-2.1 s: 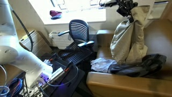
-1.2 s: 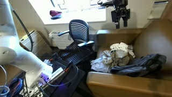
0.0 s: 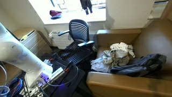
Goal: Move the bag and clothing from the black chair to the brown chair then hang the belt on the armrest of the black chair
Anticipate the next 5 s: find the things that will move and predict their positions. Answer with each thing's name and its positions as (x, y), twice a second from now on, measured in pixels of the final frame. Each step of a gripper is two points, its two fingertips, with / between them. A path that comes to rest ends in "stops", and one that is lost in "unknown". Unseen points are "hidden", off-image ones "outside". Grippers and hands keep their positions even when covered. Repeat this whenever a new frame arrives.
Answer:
gripper: (89, 14)/(92, 13) (76, 22)/(77, 21) (75, 22)/(75, 21) (66, 26)/(65, 25) (65, 28)/(62, 27) (60, 38)/(57, 37) (64, 40)/(60, 40) (64, 50)/(61, 49) (64, 51)/(62, 51) (65, 52)/(64, 51) (65, 55)/(65, 53)

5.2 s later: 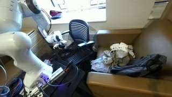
dark leather belt: (68, 52) (68, 52) (68, 52) (68, 52) (69, 52) (70, 49) (71, 45) (68, 42) (60, 44) (57, 43) (60, 41)
gripper: (65, 55)/(65, 53) (67, 57)/(66, 55) (67, 58)/(66, 57) (67, 59)/(67, 57) (68, 58)/(68, 57) (69, 54)/(69, 54) (71, 44)/(71, 44) (69, 35)/(69, 35) (55, 40)/(55, 39) (55, 43)/(55, 42) (58, 36)/(58, 36)

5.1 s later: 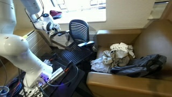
dark leather belt: (61, 40) (60, 35) (61, 33) (62, 33) (62, 33) (61, 33) (59, 33) (44, 24) (33, 18) (31, 16) (24, 17)
gripper: (58, 34)/(58, 33) (58, 25)/(58, 24) (58, 25)/(58, 25) (58, 25)/(58, 25) (58, 25)/(58, 25) (58, 25)/(58, 25) (53, 26)/(53, 26) (31, 8)/(31, 8) outside outside outside

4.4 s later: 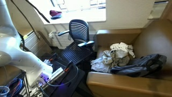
dark leather belt: (33, 16) (25, 17) (24, 16) (24, 13) (30, 2) (42, 4) (49, 3) (75, 4) (76, 7) (93, 7) (95, 7)

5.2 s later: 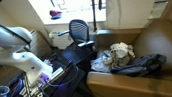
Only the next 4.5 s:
dark leather belt: (96, 6) (100, 9) (97, 12) (91, 14) (81, 17) (76, 22) (77, 26) (80, 31) (85, 39) (90, 47)
gripper: outside outside outside outside (75, 0)/outside (73, 1)/(73, 0) (71, 9)/(71, 9) (74, 12)/(74, 11) (76, 12)/(76, 10) (75, 13)/(76, 8)

